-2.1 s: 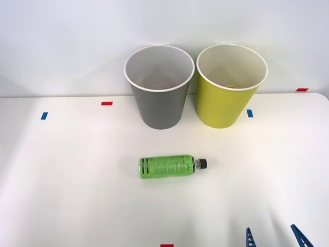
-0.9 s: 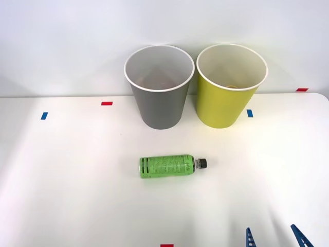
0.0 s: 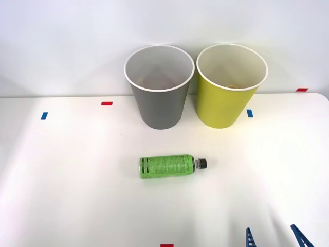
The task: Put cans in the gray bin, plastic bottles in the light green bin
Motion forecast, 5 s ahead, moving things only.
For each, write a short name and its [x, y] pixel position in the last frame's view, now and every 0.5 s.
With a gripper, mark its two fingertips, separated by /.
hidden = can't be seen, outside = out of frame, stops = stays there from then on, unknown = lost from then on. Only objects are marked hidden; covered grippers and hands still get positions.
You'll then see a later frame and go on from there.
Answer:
robot's right gripper: [250, 231]/[292, 228] [250, 231]/[292, 228] [250, 231]/[292, 228] [241, 233]/[280, 229] [235, 219]/[273, 213] [216, 202]/[250, 190] [194, 186]/[223, 169] [184, 188]/[207, 158] [184, 190]/[201, 155] [175, 193]/[181, 154] [167, 187]/[164, 151]

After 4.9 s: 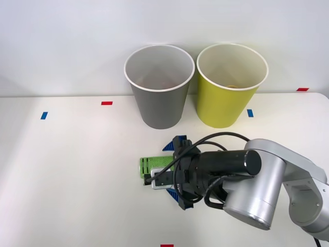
green plastic bottle: [171, 166] [171, 166] [171, 166] [171, 166] [171, 166] [171, 166] [172, 166] [173, 165] [161, 164] [147, 152] [137, 122]
robot's right gripper: [168, 188]/[165, 152] [162, 187]/[159, 152] [165, 191]/[163, 154] [166, 190]/[164, 154] [159, 189]/[157, 154] [154, 186]/[153, 152] [153, 182]/[151, 150] [156, 173]/[154, 157] [146, 168]/[146, 164] [128, 151]/[130, 147] [120, 116]/[123, 113]

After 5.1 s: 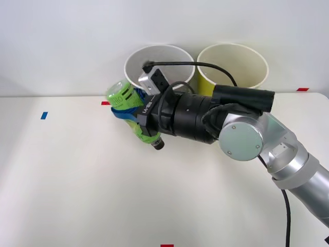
green plastic bottle: [135, 114] [150, 72] [203, 29] [223, 12] [230, 8] [230, 14] [224, 65] [222, 84] stops
robot's right gripper: [117, 105]/[120, 101] [131, 56]/[136, 54] [197, 0]/outside outside outside outside outside [235, 25]/[267, 23] [246, 78]/[275, 79] [243, 118]/[275, 119] [240, 153]/[277, 147]

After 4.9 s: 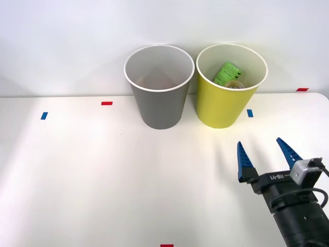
robot's right gripper: [241, 144]/[277, 141] [240, 175]/[279, 165] [241, 190]/[278, 178] [239, 188]/[276, 181] [238, 201]/[271, 196] [232, 222]/[266, 214] [228, 224]/[264, 215] [229, 225]/[268, 216] stops

